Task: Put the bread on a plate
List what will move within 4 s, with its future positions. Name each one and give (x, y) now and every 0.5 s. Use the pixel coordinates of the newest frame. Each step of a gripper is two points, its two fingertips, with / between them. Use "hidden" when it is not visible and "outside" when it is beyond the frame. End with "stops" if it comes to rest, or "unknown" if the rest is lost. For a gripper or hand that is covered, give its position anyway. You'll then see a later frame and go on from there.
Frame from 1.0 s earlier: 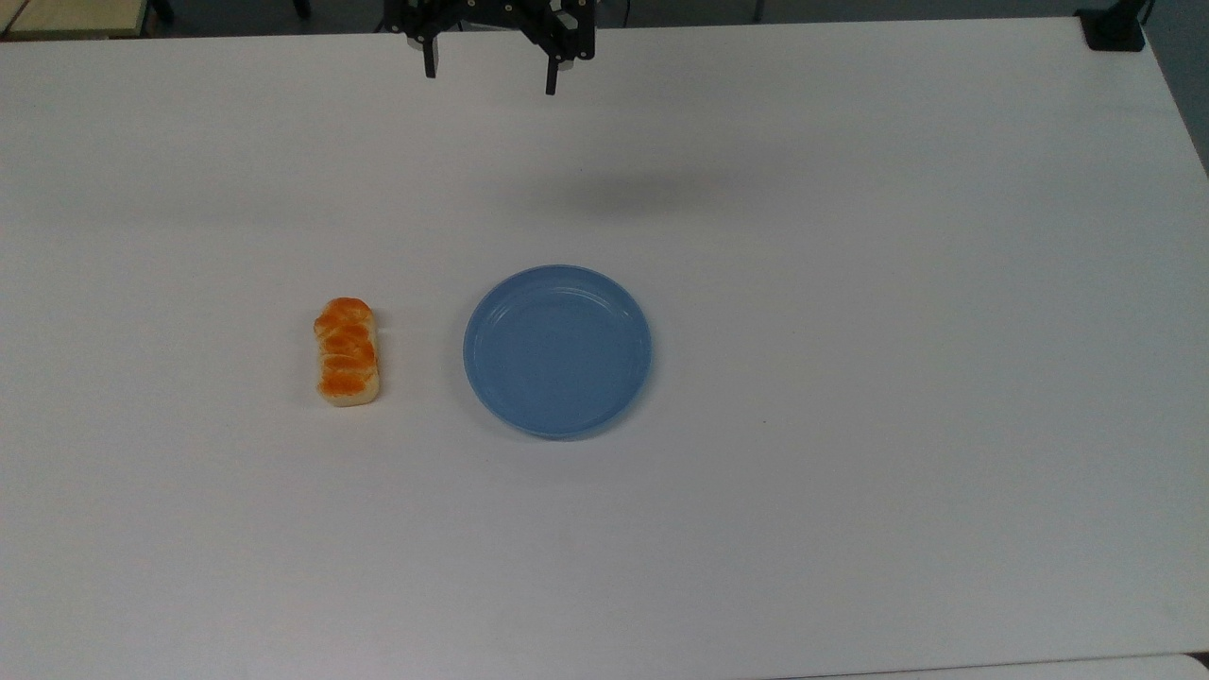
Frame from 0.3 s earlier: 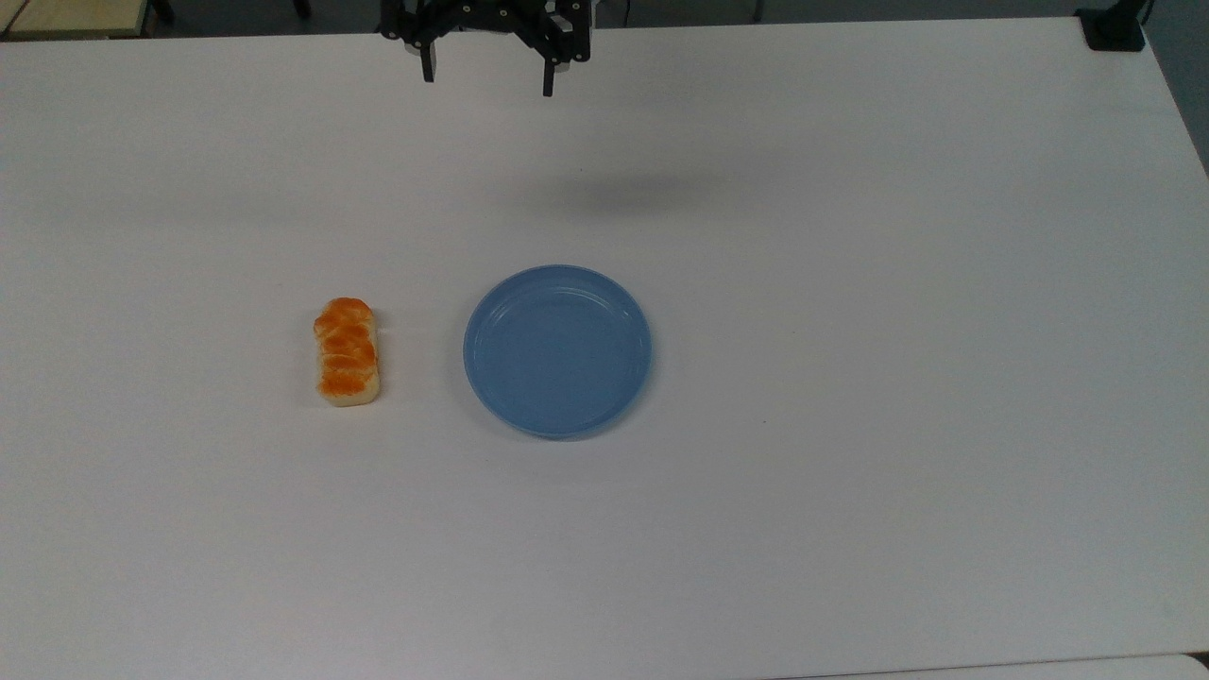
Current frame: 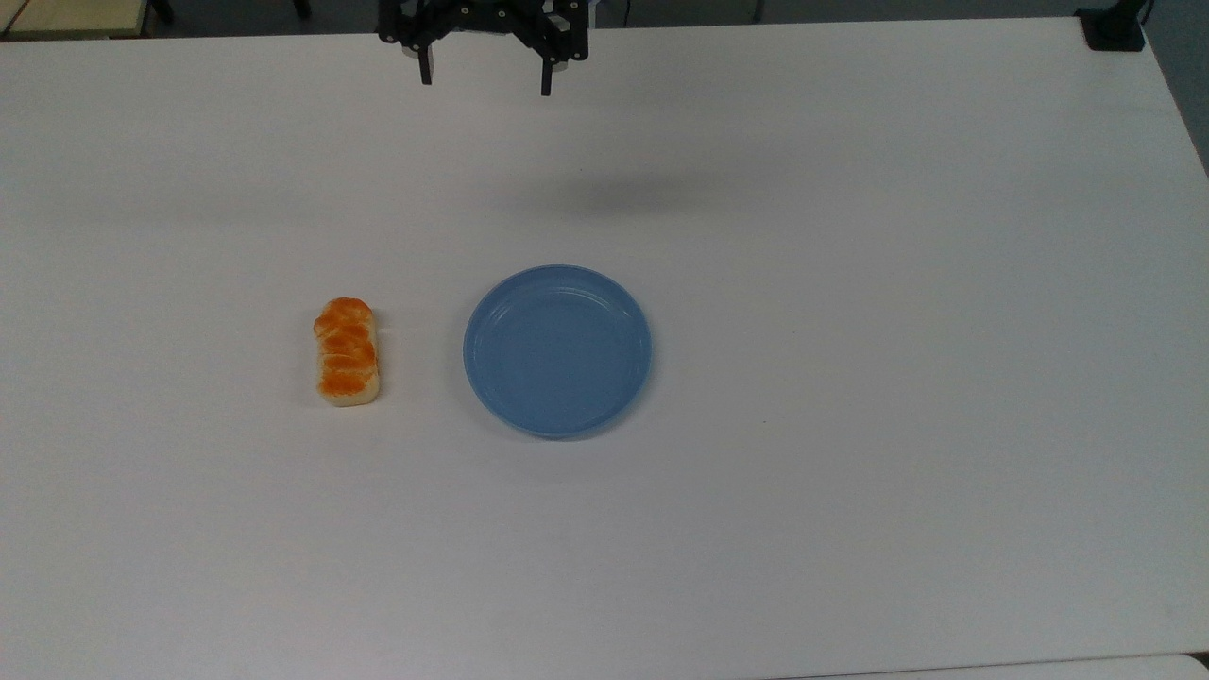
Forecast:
bread roll: (348, 351) (348, 351) (348, 351) (348, 351) (348, 351) (359, 357) (465, 346) (547, 351) (561, 363)
gripper: (430, 74)/(537, 84) (389, 110)/(495, 110) (307, 255)/(403, 258) (301, 331)/(388, 334) (311, 350)/(388, 353) (326, 362)/(371, 364) (436, 346)/(483, 347) (534, 353)/(582, 354) (513, 356)/(593, 358)

